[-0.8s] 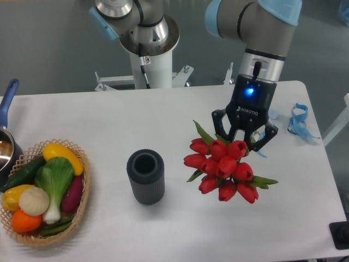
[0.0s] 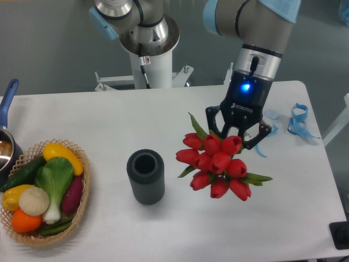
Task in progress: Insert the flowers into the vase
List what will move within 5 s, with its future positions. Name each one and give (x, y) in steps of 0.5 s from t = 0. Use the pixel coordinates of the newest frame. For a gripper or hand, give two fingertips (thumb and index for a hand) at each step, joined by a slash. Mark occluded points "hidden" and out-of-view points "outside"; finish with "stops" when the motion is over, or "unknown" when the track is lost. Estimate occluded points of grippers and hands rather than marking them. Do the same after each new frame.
red tulip bouquet: (220, 159) (172, 142) (124, 124) (110, 113) (113, 115) (124, 133) (135, 151) (139, 160) (147, 160) (150, 156) (146, 154)
gripper: (229, 162)/(223, 159) (178, 164)/(172, 160) (133, 149)/(128, 144) (114, 137)/(110, 132) (118, 137)/(114, 133) (127, 152)/(123, 148) (138, 165)/(134, 160) (142, 170)/(137, 164) (164, 176)/(139, 149) (173, 171)/(148, 146) (178, 168)/(153, 146)

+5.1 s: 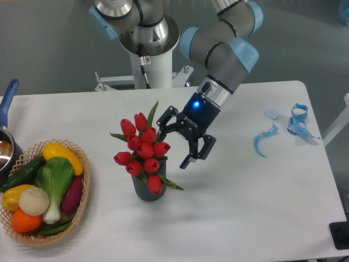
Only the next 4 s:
red tulip bouquet: (145, 154) (145, 156) (145, 156) (141, 160) (132, 171) (131, 174) stops
dark grey ribbed vase: (148, 174) (148, 174) (148, 174) (146, 177) (139, 186) stops
human hand: outside outside (131, 219)/(163, 205) (132, 198)/(170, 180) (130, 217)/(163, 194) outside outside outside outside
gripper: (180, 167)/(156, 146) (255, 140)/(227, 128) (267, 73)/(247, 58) (285, 53)/(275, 27) (301, 57)/(290, 29) (306, 64)/(294, 36) (305, 66)/(293, 39) (303, 69)/(291, 42) (289, 91)/(275, 66)

